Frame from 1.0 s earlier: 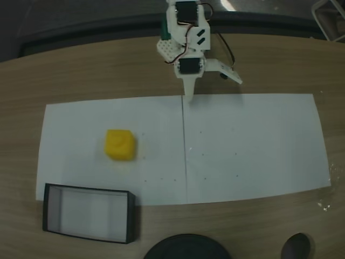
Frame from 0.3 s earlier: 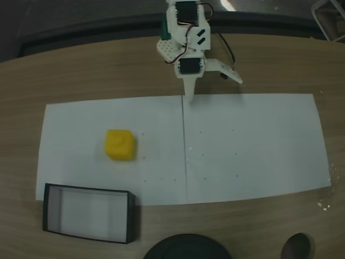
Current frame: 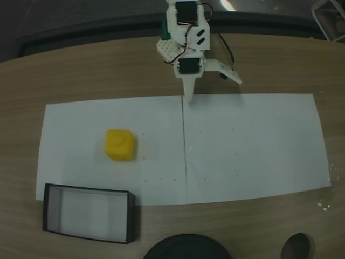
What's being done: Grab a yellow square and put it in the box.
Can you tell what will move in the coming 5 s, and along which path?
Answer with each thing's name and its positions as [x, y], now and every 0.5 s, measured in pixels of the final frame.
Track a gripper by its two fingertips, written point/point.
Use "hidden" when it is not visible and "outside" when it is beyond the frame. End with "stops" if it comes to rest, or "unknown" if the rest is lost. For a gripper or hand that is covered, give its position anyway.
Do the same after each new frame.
yellow block: [120, 145] [120, 145] [120, 145] [120, 145] [120, 145] [120, 145] [111, 147] [102, 165] [95, 192] [95, 212] [93, 214]
white robot gripper: [189, 101]/[189, 98] [189, 101]/[189, 98] [172, 98]/[174, 95] [149, 122]/[155, 109] [126, 145]/[135, 123] [111, 160]/[123, 132] [100, 159]/[113, 135] [91, 175]/[104, 152] [84, 201]/[97, 178] [75, 226]/[94, 191] [137, 178]/[142, 173]

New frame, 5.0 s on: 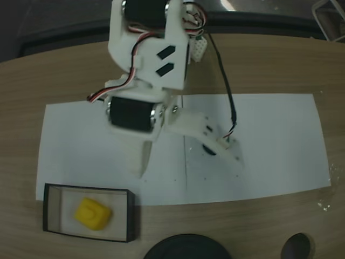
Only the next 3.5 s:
white robot gripper: [137, 178]/[142, 173] [220, 37]/[220, 34] [203, 35]/[204, 32] [202, 72]/[202, 69] [201, 99]/[201, 96] [198, 102]/[198, 99] stops

